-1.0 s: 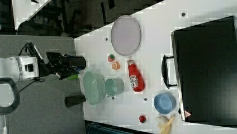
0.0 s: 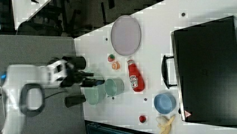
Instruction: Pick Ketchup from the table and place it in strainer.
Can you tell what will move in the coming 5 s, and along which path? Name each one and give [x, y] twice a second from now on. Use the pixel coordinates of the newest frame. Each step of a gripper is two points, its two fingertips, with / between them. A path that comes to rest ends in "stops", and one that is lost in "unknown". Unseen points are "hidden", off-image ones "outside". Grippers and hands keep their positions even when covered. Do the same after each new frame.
red ketchup bottle: [136, 76] [136, 76] [136, 76] [136, 76] [132, 77] [128, 77] [107, 77] [83, 77] [81, 81] [80, 86] [90, 87]
black robot gripper: [104, 82]/[94, 74] [116, 78]/[107, 74] [129, 75]/[121, 73] [141, 78]/[129, 77] [140, 80]/[128, 79] [136, 81]/[124, 79] [116, 81]/[103, 79] [92, 81]/[80, 79] [90, 86]/[78, 84] [88, 91]/[77, 90] [91, 92]/[78, 91]

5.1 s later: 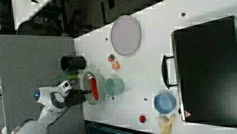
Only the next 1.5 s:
black robot gripper: [91, 91]/[79, 91] [91, 88]/[77, 81] [90, 84]/[76, 72] [89, 81]/[74, 64]

